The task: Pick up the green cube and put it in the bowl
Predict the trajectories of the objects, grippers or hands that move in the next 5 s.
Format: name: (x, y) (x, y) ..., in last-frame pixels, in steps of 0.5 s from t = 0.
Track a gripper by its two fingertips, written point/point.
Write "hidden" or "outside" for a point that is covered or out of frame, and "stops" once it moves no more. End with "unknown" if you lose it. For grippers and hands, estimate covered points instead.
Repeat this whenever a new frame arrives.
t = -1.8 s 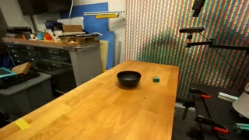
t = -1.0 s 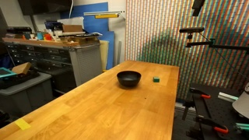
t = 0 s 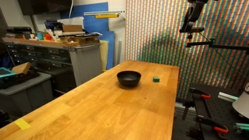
gripper: (183, 31)/(187, 32) (169, 39)/(172, 42) (162, 51)/(165, 55) (158, 62)/(161, 67) (158, 69)/(162, 75) (160, 70)/(166, 77) (163, 70)/(167, 76) (160, 71)/(164, 77) (158, 74)/(161, 80) (156, 76)/(158, 82) (155, 79)/(156, 82)

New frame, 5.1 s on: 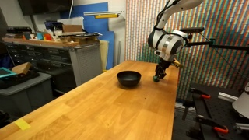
green cube: (156, 79) (156, 76) (152, 70) (147, 65) (139, 59) (134, 59) (132, 66) (132, 71) (132, 75) (131, 79) (131, 81)
gripper: (155, 78)/(157, 81) (155, 76)/(157, 79) (150, 73)/(153, 76) (146, 63)/(148, 66) (137, 55)/(139, 57) (133, 58)/(135, 61) (131, 66)/(133, 69) (132, 72)/(133, 74) (132, 74)/(133, 77) (130, 68)/(132, 73) (131, 59)/(132, 64)

